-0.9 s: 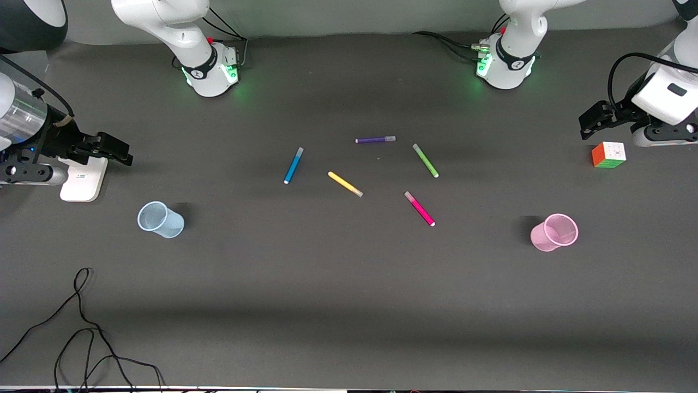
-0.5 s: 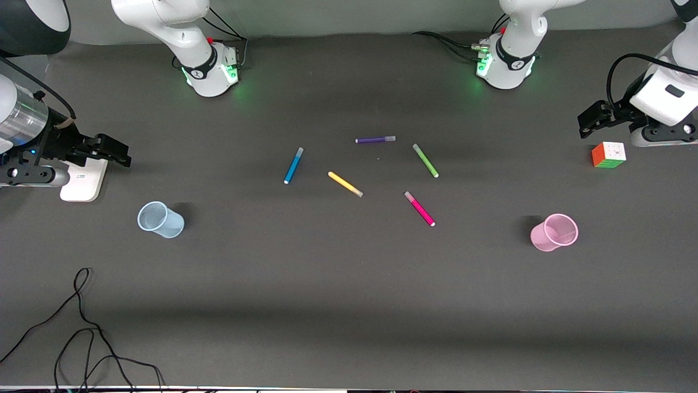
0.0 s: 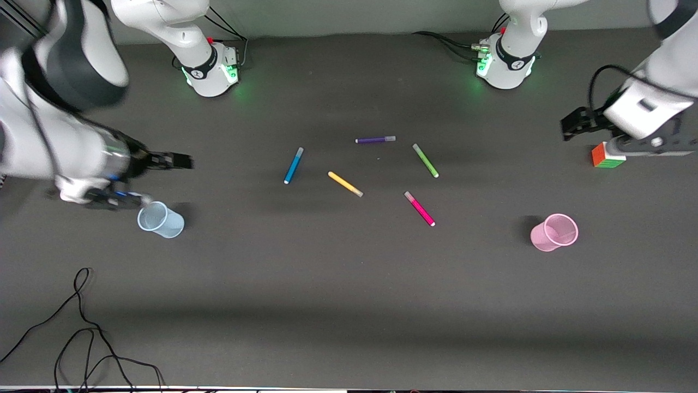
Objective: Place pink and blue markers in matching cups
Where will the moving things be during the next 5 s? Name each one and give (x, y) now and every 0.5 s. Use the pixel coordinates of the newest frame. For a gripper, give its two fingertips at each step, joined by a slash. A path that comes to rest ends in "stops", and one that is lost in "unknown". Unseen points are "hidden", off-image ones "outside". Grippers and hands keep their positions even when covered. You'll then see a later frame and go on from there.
blue marker: (293, 165) (293, 165) (293, 165) (293, 165) (292, 165) (281, 165) (237, 171) (166, 200) (146, 214) (150, 218) (154, 222)
pink marker: (420, 209) (420, 209) (420, 209) (420, 209) (420, 209) (421, 208) (430, 205) (503, 202) (538, 205) (549, 210) (559, 216)
robot's left gripper: (564, 137)/(608, 136) (482, 170)/(519, 166) (424, 201)/(452, 190) (406, 210)/(428, 195) (403, 205)/(421, 192) (406, 202)/(415, 195) (413, 199)/(417, 196) (484, 181)/(489, 178) (565, 194)/(569, 191) (555, 202)/(558, 199) (554, 206)/(556, 203)
robot's right gripper: (156, 164)/(191, 164) (240, 166)/(269, 171) (259, 174)/(284, 182) (267, 170)/(291, 179) (278, 171)/(292, 175) (280, 173)/(285, 175) (234, 180)/(239, 182) (151, 204)/(157, 205) (112, 230)/(119, 230) (126, 233)/(132, 232) (120, 230)/(143, 229)

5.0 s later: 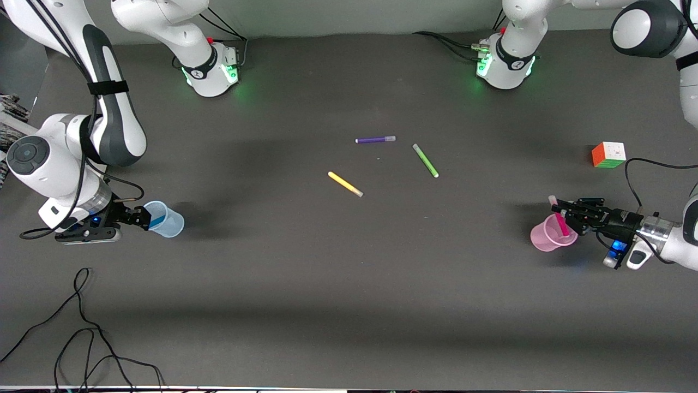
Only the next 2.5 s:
pink marker: (560, 216) (556, 222) (553, 228) stops
robot's left gripper: (553, 206)/(556, 203) (563, 217)/(580, 201) (564, 178)/(604, 170) (585, 128)/(632, 123) (597, 137)/(645, 135) unknown
robot's right gripper: (119, 230)/(144, 228) (109, 222)/(145, 218) (75, 179)/(118, 168) (67, 128)/(112, 118) (76, 147)/(118, 141) unknown

